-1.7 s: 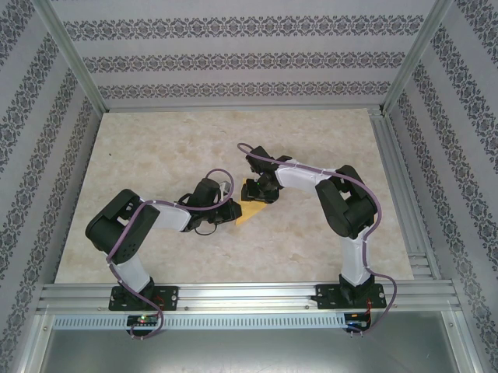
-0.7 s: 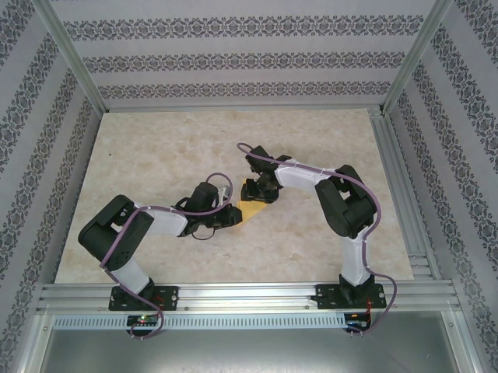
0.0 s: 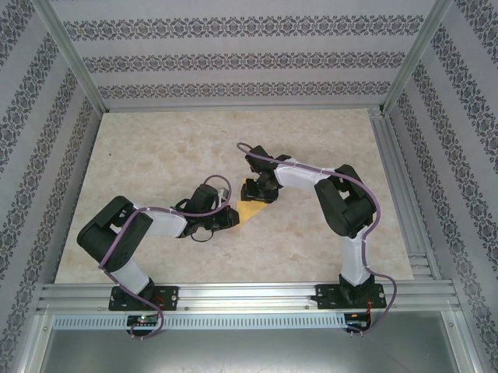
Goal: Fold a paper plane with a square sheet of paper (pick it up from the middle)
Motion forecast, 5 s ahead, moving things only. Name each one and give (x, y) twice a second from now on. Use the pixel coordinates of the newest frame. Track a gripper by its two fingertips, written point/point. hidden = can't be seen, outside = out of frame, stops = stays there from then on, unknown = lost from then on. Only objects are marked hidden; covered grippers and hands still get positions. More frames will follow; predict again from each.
robot's left gripper: (231, 214)/(234, 214) (231, 206)/(234, 205) (236, 205)/(238, 204) (235, 207)/(236, 206) stops
robot's right gripper: (245, 205)/(256, 206) (244, 205)/(256, 206) (244, 205)/(257, 206) (244, 205)/(256, 206) (244, 194)/(256, 195) (243, 203)/(243, 203) (242, 207)/(243, 207) (246, 200)/(247, 200) (250, 188)/(252, 189) (261, 173)/(263, 174) (244, 188)/(246, 189)

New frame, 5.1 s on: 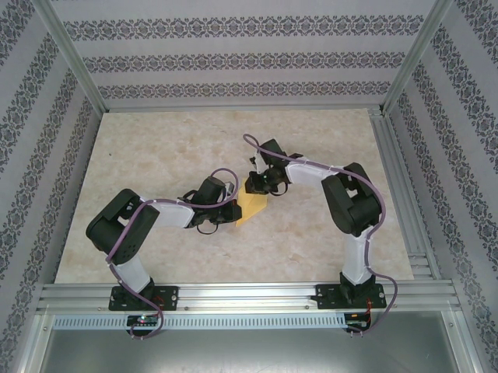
robot's left gripper: (235, 209)/(235, 209) (237, 203)/(239, 203) (236, 209)/(239, 208) (235, 215)/(237, 215) (233, 217)/(234, 217) (231, 220)/(232, 220) (229, 224)/(230, 224) (233, 209)/(235, 209) (235, 212)/(235, 212) (234, 213)/(235, 213) (228, 205)/(238, 203)
robot's right gripper: (244, 194)/(246, 194) (246, 197)/(248, 197) (247, 197)/(248, 197) (247, 196)/(248, 197) (247, 197)/(248, 197) (247, 197)/(248, 197) (247, 197)/(248, 197) (247, 196)/(248, 196) (244, 191)/(247, 192) (246, 192)/(252, 193) (254, 181)/(264, 185)

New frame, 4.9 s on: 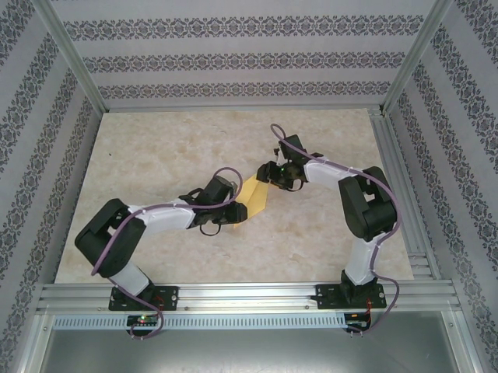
yellow folded paper: (251, 198) (250, 200) (248, 200) (242, 181) (238, 176) (237, 175) (237, 176) (219, 174) (211, 178) (216, 186) (217, 189)
robot's left gripper: (230, 209)/(239, 208) (215, 209)/(227, 205) (210, 210)/(224, 203) (205, 207)/(222, 195) (216, 191)/(225, 183) (220, 185)/(224, 181) (222, 182)/(222, 182) (204, 177)/(205, 176) (200, 183)/(202, 184) (215, 188)/(222, 191) (206, 186)/(227, 187)
robot's right gripper: (256, 181)/(266, 185) (244, 188)/(253, 192) (240, 194)/(244, 195) (239, 178)/(239, 178) (233, 168)/(233, 169) (232, 172)/(232, 173) (232, 175)/(233, 176) (250, 164)/(261, 169) (271, 173)/(286, 176) (284, 174)/(299, 179) (275, 178)/(289, 181)

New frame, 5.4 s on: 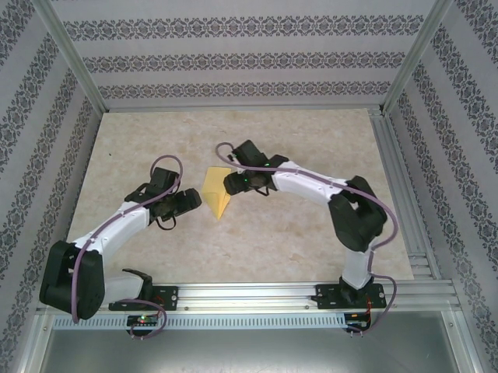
yellow folded paper: (217, 189) (218, 190) (218, 190) (219, 190) (219, 190) (224, 191) (230, 194) (230, 198) (230, 200) (232, 203) (233, 204)
robot's left gripper: (167, 207)/(187, 197) (166, 206)/(185, 195) (177, 206)/(193, 196) (197, 202)/(204, 196) (204, 197)/(207, 195) (207, 193)/(208, 192) (217, 199)/(218, 199) (217, 202)/(218, 202) (218, 207)/(222, 204) (214, 205)/(223, 200) (218, 207)/(220, 206)
robot's right gripper: (227, 190)/(241, 184) (223, 201)/(235, 193) (227, 202)/(238, 192) (227, 201)/(237, 193) (228, 201)/(238, 193) (239, 195)/(251, 190) (243, 208)/(252, 208) (235, 206)/(236, 207) (232, 214)/(234, 214) (235, 215)/(237, 215) (236, 213)/(239, 213)

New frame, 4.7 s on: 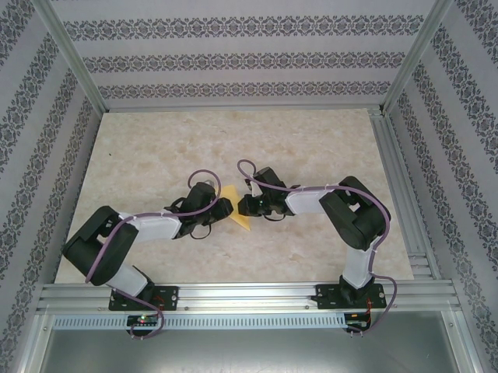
robot's left gripper: (215, 205)/(223, 201) (218, 204)/(219, 204) (220, 198)/(222, 197) (220, 198)/(221, 197) (219, 199)/(222, 197) (214, 198)/(221, 194) (208, 192)/(225, 182) (212, 194)/(223, 189) (222, 197)/(230, 193) (222, 198)/(231, 194) (219, 195)/(229, 190)
robot's right gripper: (237, 214)/(238, 214) (238, 207)/(245, 206) (239, 216)/(249, 207) (229, 223)/(236, 214) (231, 220)/(234, 215) (231, 221)/(232, 219) (235, 218)/(236, 217) stops

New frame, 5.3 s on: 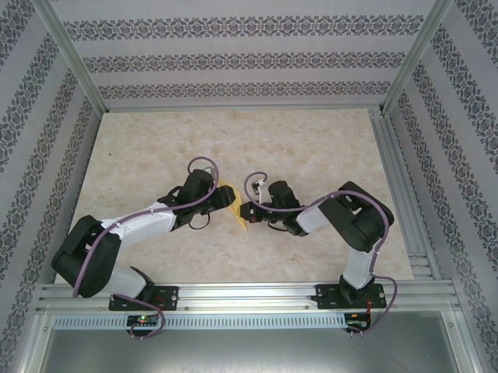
robot's left gripper: (213, 193)/(224, 188) (216, 196)/(226, 192) (220, 197)/(228, 194) (226, 196)/(232, 193) stops
robot's right gripper: (236, 215)/(236, 215) (234, 216)/(234, 216) (237, 215)/(237, 215) (236, 216)/(236, 216) (236, 216)/(236, 216) (236, 216)/(236, 216) (237, 215)/(240, 216) (238, 221)/(239, 221) (241, 223)/(243, 224) (243, 226)/(243, 226) (237, 221)/(239, 221)

